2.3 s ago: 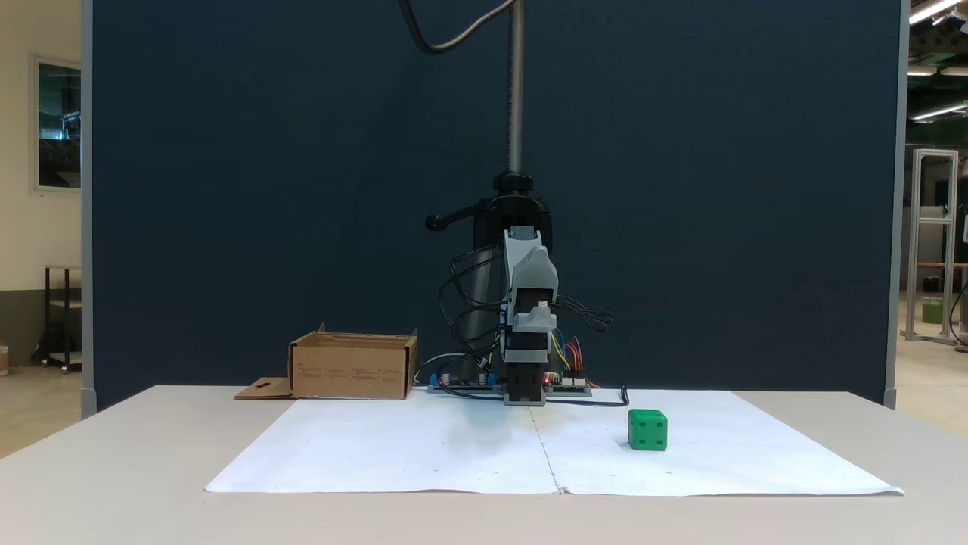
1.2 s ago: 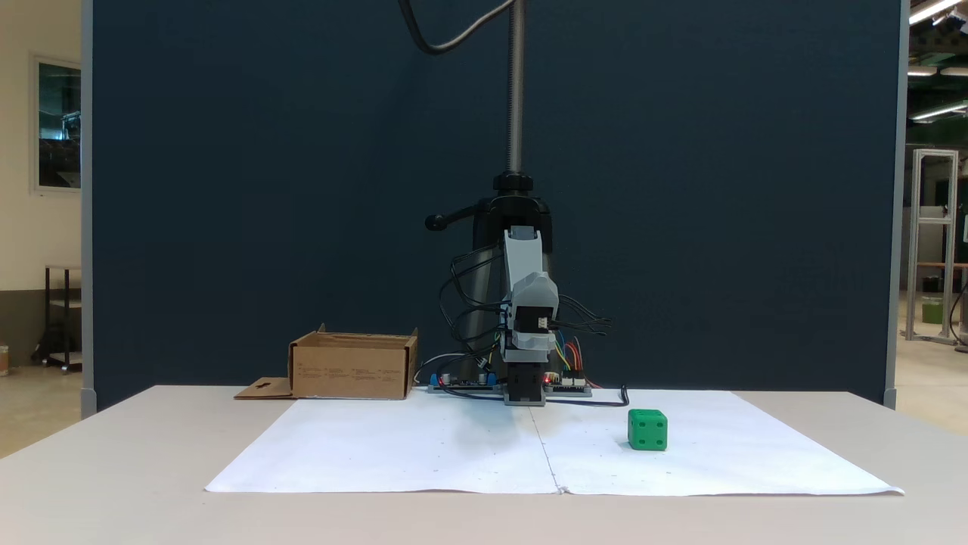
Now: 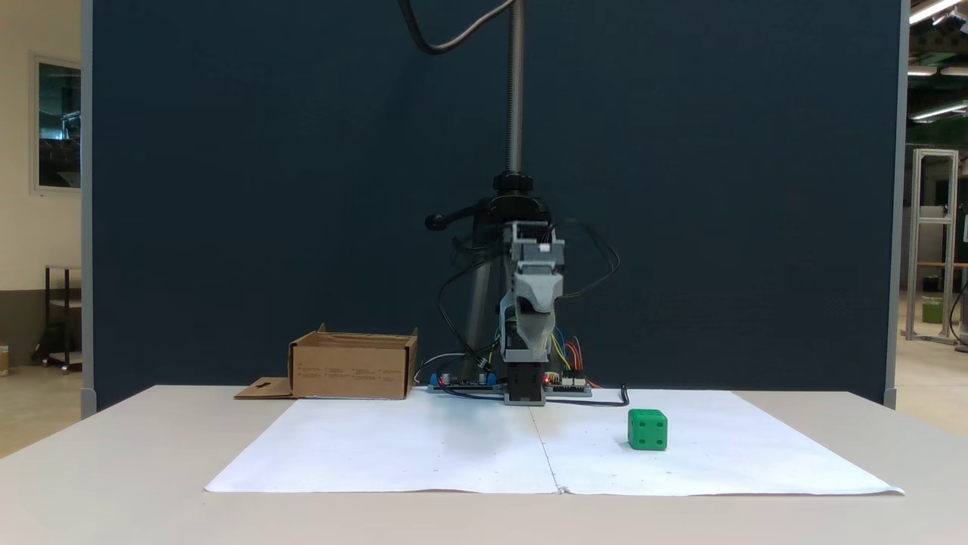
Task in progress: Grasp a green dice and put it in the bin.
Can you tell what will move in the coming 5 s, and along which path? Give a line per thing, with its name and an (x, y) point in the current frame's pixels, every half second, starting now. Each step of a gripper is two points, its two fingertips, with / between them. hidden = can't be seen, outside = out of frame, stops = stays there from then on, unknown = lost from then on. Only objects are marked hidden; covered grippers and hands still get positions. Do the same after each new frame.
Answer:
gripper: (552, 233)/(550, 282) (612, 261)/(583, 294) (686, 298)/(640, 321) (696, 326)/(645, 343) (730, 356)/(677, 372) (742, 384)/(689, 399) (747, 398)/(694, 412) (751, 417)/(697, 430) (753, 425)/(701, 437) (745, 429)/(702, 439) (732, 434)/(703, 441)

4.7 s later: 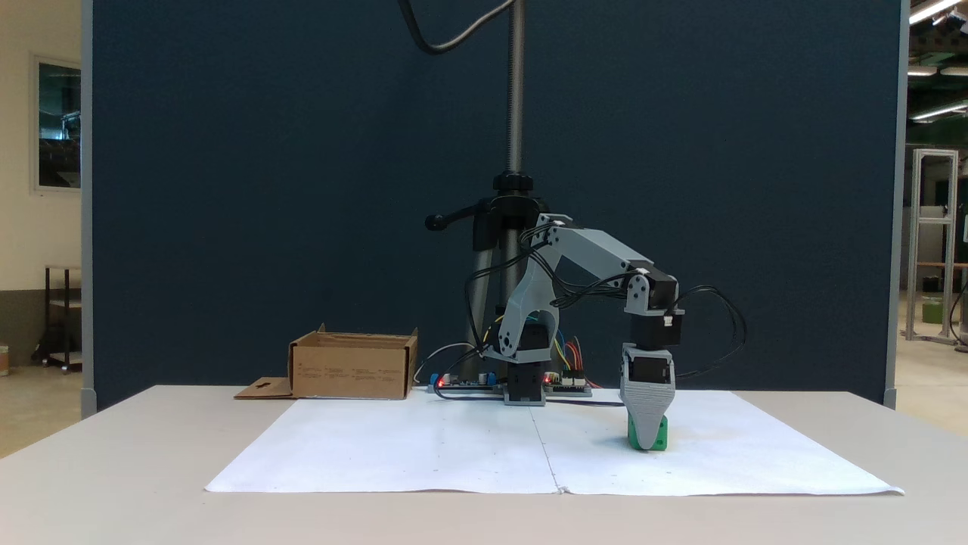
green dice: (647, 430) (644, 430) (558, 383) (436, 317) (391, 304) (365, 297) hidden hidden hidden hidden hidden
gripper: (743, 430)/(702, 439) (732, 434)/(703, 441) (616, 357)/(592, 370) (369, 262)/(373, 284) (302, 247)/(314, 267) (309, 262)/(317, 278) (309, 289)/(318, 308) (300, 255)/(311, 281) (336, 152)/(343, 197) (478, 139)/(477, 195) (548, 202)/(543, 256)

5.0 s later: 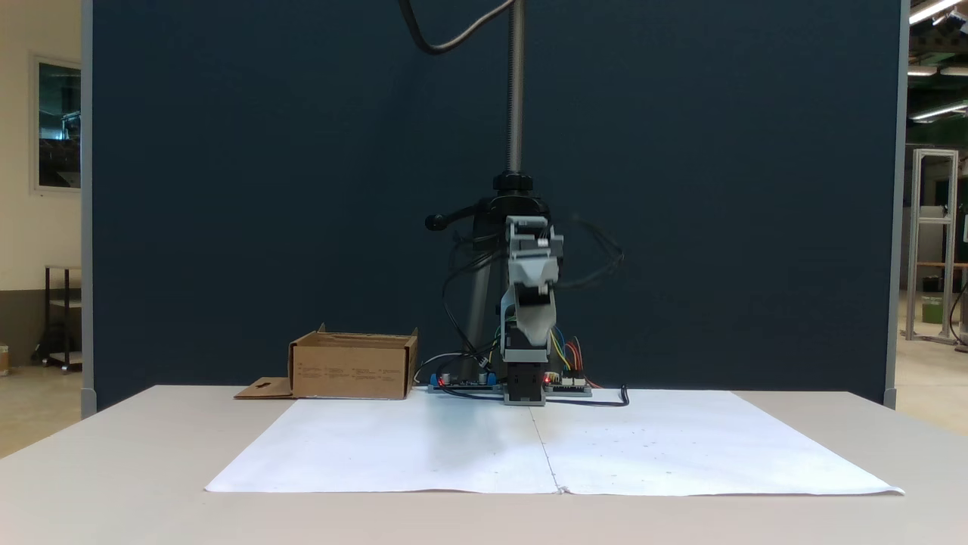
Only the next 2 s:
gripper: (548, 202)/(543, 256) (543, 288)/(540, 336) (539, 278)/(540, 326) (538, 243)/(540, 288) (536, 217)/(538, 256)

